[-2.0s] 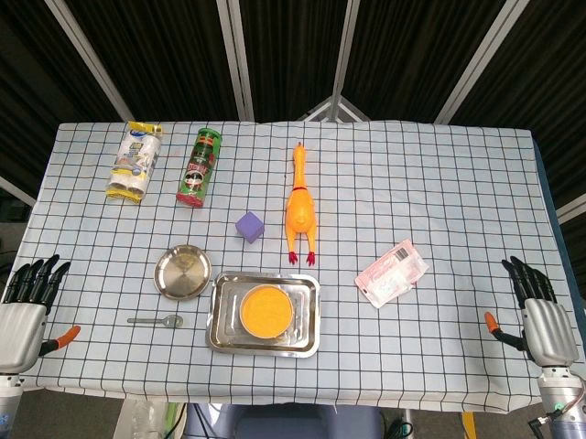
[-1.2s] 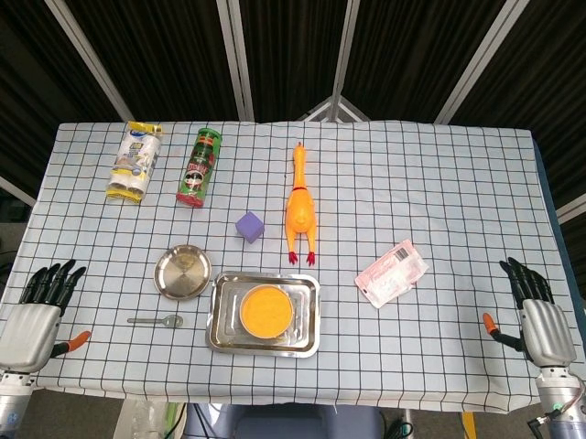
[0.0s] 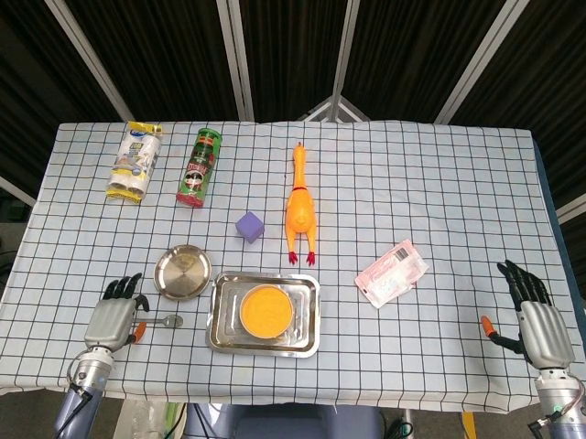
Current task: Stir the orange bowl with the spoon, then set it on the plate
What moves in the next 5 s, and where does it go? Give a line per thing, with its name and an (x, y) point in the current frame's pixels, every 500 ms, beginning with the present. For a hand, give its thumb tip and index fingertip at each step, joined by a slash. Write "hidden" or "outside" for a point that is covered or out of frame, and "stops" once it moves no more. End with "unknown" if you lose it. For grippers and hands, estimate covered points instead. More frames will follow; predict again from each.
metal spoon: (157, 321) (157, 321) (157, 321) (158, 319) (166, 308) (197, 298) (242, 299) (247, 296) stops
left robot hand: (145, 323)/(147, 310) (153, 324)/(155, 314) (154, 323)/(156, 316) (154, 322)/(156, 316) (163, 311)/(165, 305) (193, 300)/(197, 294) (235, 301)/(240, 293) (237, 303)/(242, 284) (219, 304)/(227, 271) (221, 290)/(226, 270) (233, 292)/(242, 276)

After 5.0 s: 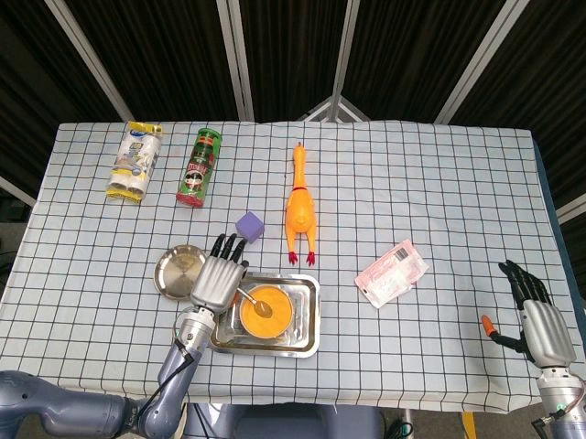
metal spoon: (248, 296) (248, 295) (250, 294) (249, 293) (252, 298) (245, 298) (244, 306) (243, 311) (245, 316) stops
left robot hand: (234, 293)/(244, 276) (236, 292)/(244, 278) (235, 292)/(243, 279) (233, 293)/(240, 281) (237, 298)/(239, 292) (230, 299)/(232, 294) (229, 308)/(223, 301) (227, 315)/(225, 307) (229, 320)/(227, 311) (231, 322)/(232, 310) (229, 323)/(229, 297)

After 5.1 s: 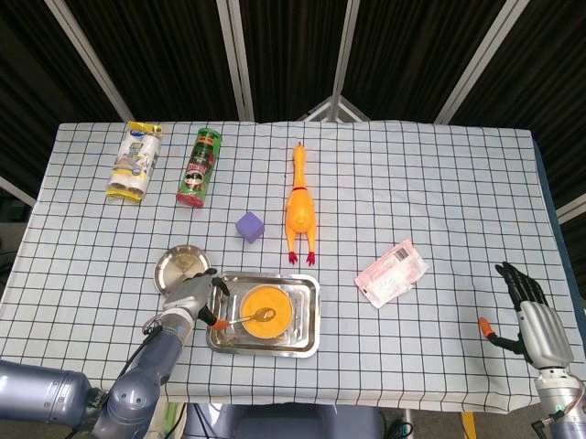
left robot hand: (228, 323)/(228, 294) (204, 295)/(213, 267) (202, 318)/(218, 296) (219, 343)/(237, 325) (218, 344)/(234, 329) (218, 338)/(234, 322) (213, 334)/(228, 314) (202, 330)/(212, 306) (208, 299)/(219, 272) (220, 305)/(230, 280) (228, 309)/(236, 290)

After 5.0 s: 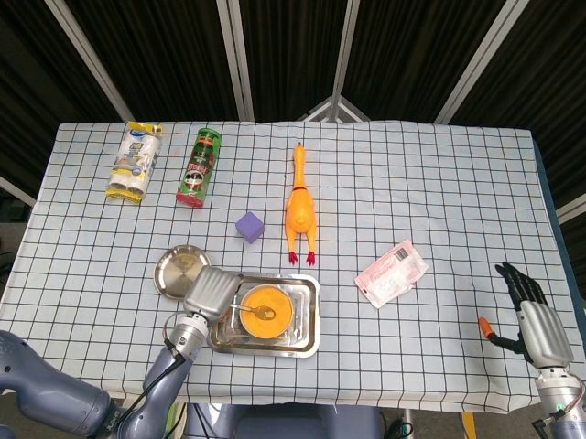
metal spoon: (246, 309) (246, 309) (246, 309) (246, 309) (246, 309) (246, 308) (246, 302) (246, 297) (235, 299) (241, 305) (248, 301)
left robot hand: (228, 309)/(236, 291) (231, 310)/(238, 296) (233, 311)/(239, 301) (233, 311)/(238, 303) (234, 309)/(238, 303) (234, 305)/(240, 298) (235, 298)/(242, 290) (238, 294)/(246, 284) (230, 295)/(240, 285) (236, 302)/(247, 292) (242, 297)/(253, 288)

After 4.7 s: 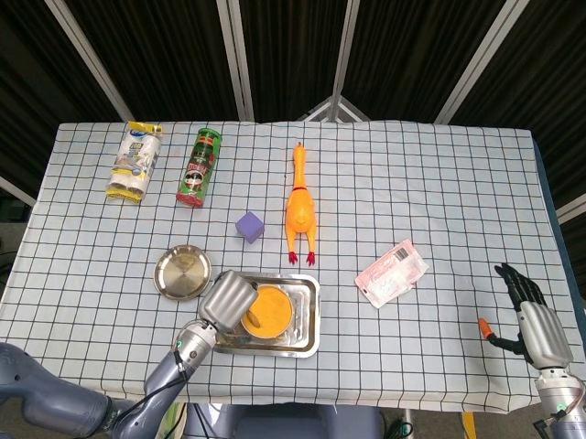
metal spoon: (244, 308) (250, 296) (258, 301) (252, 308) (248, 301) (251, 289) (252, 287) (254, 284) (256, 296) (250, 295) (250, 291)
left robot hand: (239, 305)/(250, 295) (244, 292)/(255, 282) (250, 297)/(260, 288) (245, 303)/(255, 295) (243, 296)/(253, 286) (244, 285)/(253, 276) (244, 284)/(253, 274) (248, 280)/(259, 271) (249, 292)/(259, 283) (244, 291)/(254, 282) (244, 288)/(254, 279)

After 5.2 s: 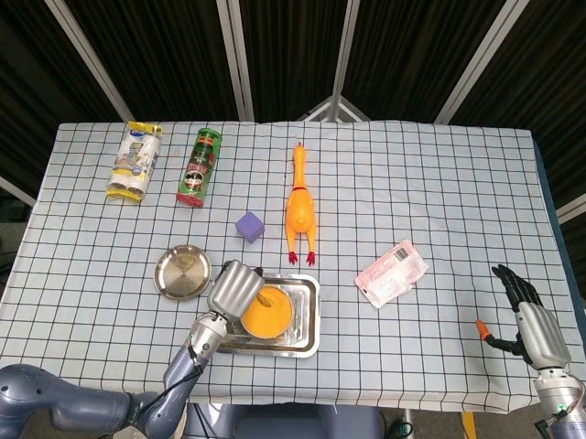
metal spoon: (253, 291) (256, 305) (248, 302) (244, 306) (245, 305) (247, 298) (246, 294) (240, 293) (220, 282) (160, 260) (156, 267)
left robot hand: (246, 288)/(257, 279) (249, 302)/(259, 293) (241, 299)/(251, 290) (236, 302)/(245, 292) (238, 300)/(247, 291) (239, 293)/(248, 284) (237, 290)/(246, 281) (231, 290)/(241, 281) (209, 278)/(218, 270) (146, 257)/(152, 249) (140, 263)/(146, 256)

